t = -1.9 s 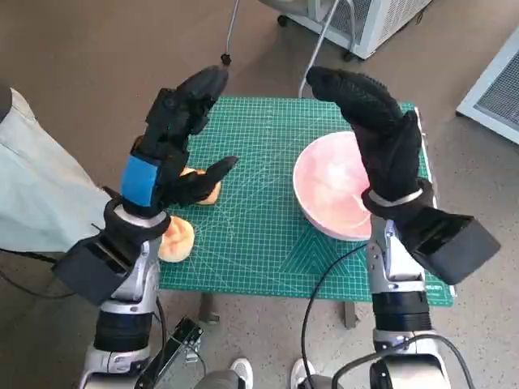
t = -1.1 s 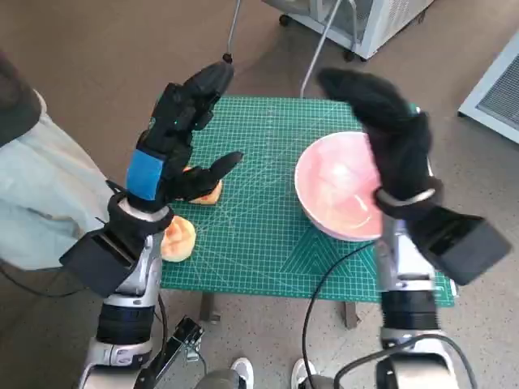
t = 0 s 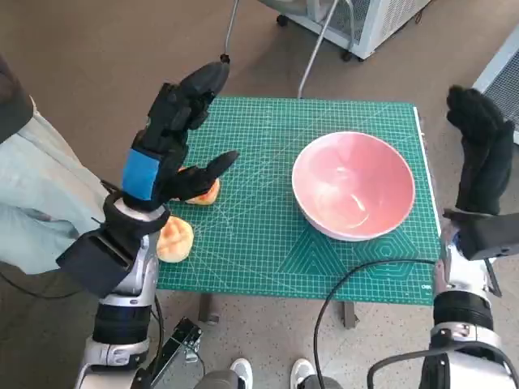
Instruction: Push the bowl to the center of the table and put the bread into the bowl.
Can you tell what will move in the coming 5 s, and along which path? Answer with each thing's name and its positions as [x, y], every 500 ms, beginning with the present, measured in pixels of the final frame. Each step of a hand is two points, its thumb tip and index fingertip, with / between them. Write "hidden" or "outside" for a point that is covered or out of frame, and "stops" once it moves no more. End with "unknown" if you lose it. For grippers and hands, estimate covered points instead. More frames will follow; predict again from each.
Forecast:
pink bowl: [354, 186] [354, 186] [352, 186] [340, 187] [313, 190] [293, 186] [285, 185] stops
hand on the left: [236, 154]/[226, 65] [231, 153]/[220, 65] [226, 153]/[214, 66] [219, 157]/[206, 72] [208, 165]/[197, 81] [204, 171]/[191, 88] [191, 173]/[176, 92] [169, 172]/[160, 93] [157, 172]/[165, 96] [156, 176]/[177, 106] [162, 186]/[185, 125]
hand on the right: [510, 123]/[454, 90] [482, 138]/[437, 117] [456, 150]/[421, 140] [441, 146]/[406, 138] [418, 135]/[380, 127] [398, 119]/[361, 113] [392, 97]/[355, 92] [393, 75]/[336, 59] [399, 85]/[311, 52] [405, 106]/[297, 62] [406, 115]/[295, 67]

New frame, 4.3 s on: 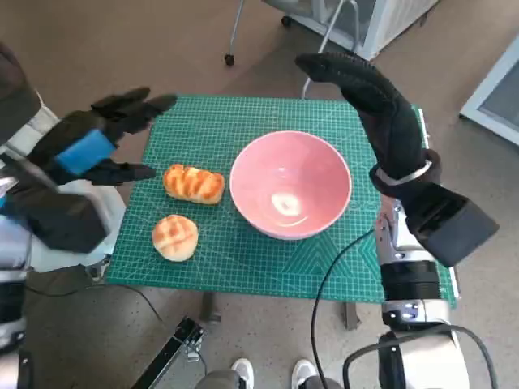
oblong striped bread: [189, 185] [189, 185] [189, 185] [189, 185] [189, 185] [188, 186] [186, 187] [182, 182] [168, 151] [207, 107] [244, 123]
hand on the left: [153, 172]/[174, 99] [160, 182]/[182, 118] [166, 193]/[190, 137] [171, 204]/[195, 153] [182, 207]/[206, 160] [187, 208]/[209, 165] [189, 207]/[208, 171] [187, 201]/[205, 168] [174, 175]/[194, 133] [210, 132]/[233, 87] [244, 146]/[272, 105]
hand on the right: [405, 103]/[298, 60] [406, 112]/[296, 65] [407, 120]/[293, 70] [403, 126]/[294, 77] [399, 130]/[296, 79] [403, 133]/[300, 80] [413, 133]/[306, 80] [421, 134]/[311, 80] stops

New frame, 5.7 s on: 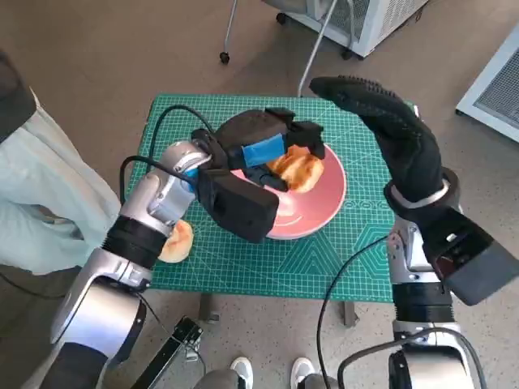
oblong striped bread: [290, 166] [286, 177] [287, 192] stops
round bread bun: [171, 238] [171, 238] [171, 238] [171, 238] [171, 238] [171, 238] [169, 239] [167, 240] [165, 241] [168, 202] [170, 164]
hand on the left: [285, 187]/[321, 154] [274, 186]/[312, 145] [264, 169]/[309, 110] [201, 200]/[245, 137] [146, 233]/[189, 171] [144, 259]/[190, 201] [149, 262]/[192, 214] [154, 262]/[193, 224] [159, 262]/[194, 235] [166, 224]/[195, 196] [174, 187]/[197, 157]
hand on the right: [423, 136]/[313, 83] [425, 136]/[315, 83] [425, 136]/[315, 83] [424, 135]/[312, 83] [423, 134]/[310, 82] [424, 134]/[311, 82] [428, 134]/[313, 82] [433, 135]/[316, 82] stops

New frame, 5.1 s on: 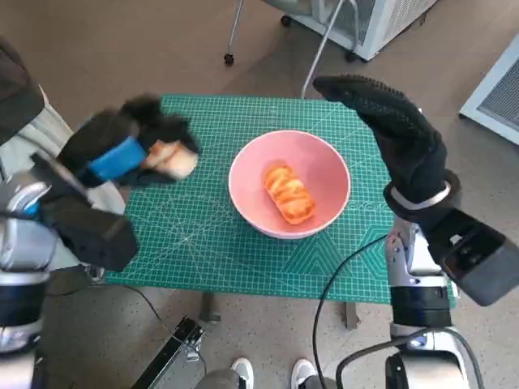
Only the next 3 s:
round bread bun: [170, 156] [249, 142] [268, 165] [254, 183] [258, 196] stops
hand on the left: [175, 179]/[197, 149] [247, 162]/[275, 137] [265, 185]/[298, 160] [247, 199]/[290, 158] [255, 155]/[293, 105] [256, 122]/[277, 49] [253, 130]/[246, 38]
hand on the right: [437, 135]/[316, 82] [435, 136]/[315, 83] [440, 138]/[318, 82] [445, 131]/[324, 79] [441, 128]/[323, 78] [445, 111]/[325, 59] [436, 93]/[325, 38]

